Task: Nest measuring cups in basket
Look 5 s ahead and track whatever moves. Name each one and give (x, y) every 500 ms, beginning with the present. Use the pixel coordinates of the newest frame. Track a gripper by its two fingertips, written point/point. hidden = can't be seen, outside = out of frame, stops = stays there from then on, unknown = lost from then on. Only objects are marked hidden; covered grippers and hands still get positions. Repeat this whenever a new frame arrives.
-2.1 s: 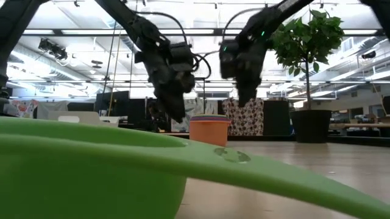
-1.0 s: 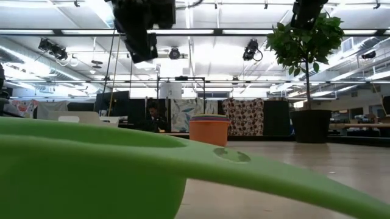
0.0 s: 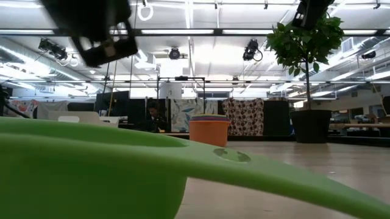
green measuring cup: (125, 173) (125, 173) (123, 173) (120, 172) (117, 172) (118, 172) (116, 172) (115, 172) (115, 172) (115, 172) (146, 148)
robot's left gripper: (99, 39)/(84, 7) (105, 95)/(92, 75) (119, 93)/(115, 70) (122, 137)/(117, 111) (118, 123)/(111, 89) (96, 110)/(91, 95) (92, 108)/(92, 107) (101, 114)/(97, 95) (104, 131)/(95, 96) (115, 162)/(103, 130) (114, 199)/(108, 193)

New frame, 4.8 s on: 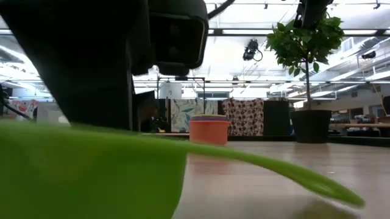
green measuring cup: (115, 172) (193, 113) (210, 79) (202, 79) (202, 91) (203, 102) (204, 105) (204, 102) (205, 99) (204, 103) (205, 106)
robot's left gripper: (122, 182)/(110, 161) (172, 168)/(173, 166) (201, 83)/(202, 82) (191, 86)/(192, 86) (196, 102)/(197, 101) (196, 115)/(196, 114) (195, 116)/(199, 114) (193, 117)/(195, 116) (192, 103)/(192, 102) (190, 104)/(193, 102) (191, 106)/(195, 105)
robot's right gripper: (305, 27)/(305, 27) (305, 27)/(304, 27) (304, 27)/(304, 28) (298, 29)/(297, 30) (295, 28)/(295, 29) stops

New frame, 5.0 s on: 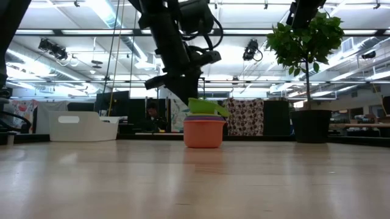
green measuring cup: (205, 106) (209, 107) (209, 110) (209, 116) stops
robot's left gripper: (191, 106)/(195, 105) (192, 118)/(195, 117) (192, 113)/(193, 112) (193, 112)/(196, 111) (194, 112)/(196, 111) (193, 75)/(195, 73) (182, 50)/(183, 48) (179, 49)/(180, 47) (180, 49)/(181, 47) (184, 47)/(185, 45) (184, 47)/(185, 44)
robot's right gripper: (294, 27)/(294, 28) (296, 27)/(296, 27) (296, 27)/(296, 27) (296, 27)/(296, 27) (309, 27)/(309, 28) (333, 10)/(331, 14) outside outside outside outside outside

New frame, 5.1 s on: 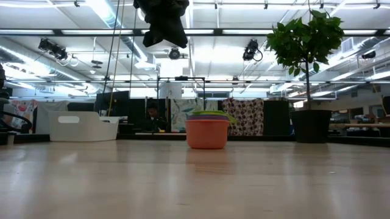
green measuring cup: (209, 117) (209, 117) (209, 117) (209, 117) (209, 117) (209, 117) (209, 117) (209, 117) (209, 118) (206, 118) (201, 119)
small purple measuring cup: hidden hidden hidden hidden (261, 71) (249, 71) (208, 62) (197, 82) (192, 99) (193, 103) (193, 105)
robot's left gripper: (184, 47)/(185, 44) (184, 47)/(185, 45) (184, 47)/(185, 45) (174, 52)/(176, 50) (162, 59)/(163, 57) (154, 62)/(154, 61) (128, 67)/(127, 66) (119, 52)/(118, 51) (116, 38)/(115, 37) stops
robot's right gripper: outside outside (333, 143)/(332, 143) (265, 118)/(266, 118) (269, 75)/(269, 76) (266, 73)/(267, 73) (223, 70)/(224, 70) (212, 91)/(212, 91) (211, 111)/(212, 112) (214, 114)/(215, 114) (210, 113)/(211, 113)

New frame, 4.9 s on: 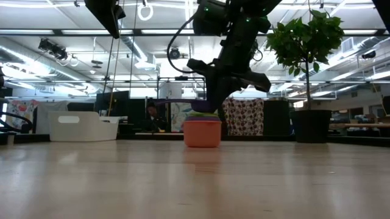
small purple measuring cup: (193, 105) (192, 104) (190, 104) (189, 105) (189, 106) (190, 107) (187, 105) (185, 107) (186, 116) stops
robot's right gripper: (210, 113)/(211, 114) (206, 112)/(207, 112) (211, 114)/(211, 114) (204, 111)/(207, 113) (203, 111)/(206, 112) (204, 111)/(207, 113) (202, 111)/(204, 111) (197, 107)/(202, 110) (197, 108)/(204, 111) (207, 111)/(208, 111) (210, 112)/(212, 113)

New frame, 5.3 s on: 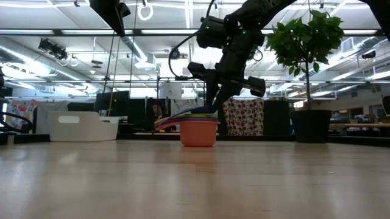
robot's left gripper: (122, 37)/(121, 36) (122, 37)/(121, 36) (122, 37)/(120, 36) (130, 61)/(130, 61) (150, 90)/(150, 90) (179, 107)/(179, 107) (187, 126)/(188, 126) (185, 129)/(185, 129) (185, 129)/(185, 129) (174, 130)/(174, 129) (163, 137)/(164, 137)
robot's right gripper: (207, 111)/(212, 113) (210, 110)/(215, 111) (239, 120)/(243, 121) (240, 99)/(240, 99) (241, 88)/(241, 88) (222, 108)/(222, 108) (214, 118)/(214, 118) (209, 120)/(209, 120) (208, 119)/(208, 119) stops

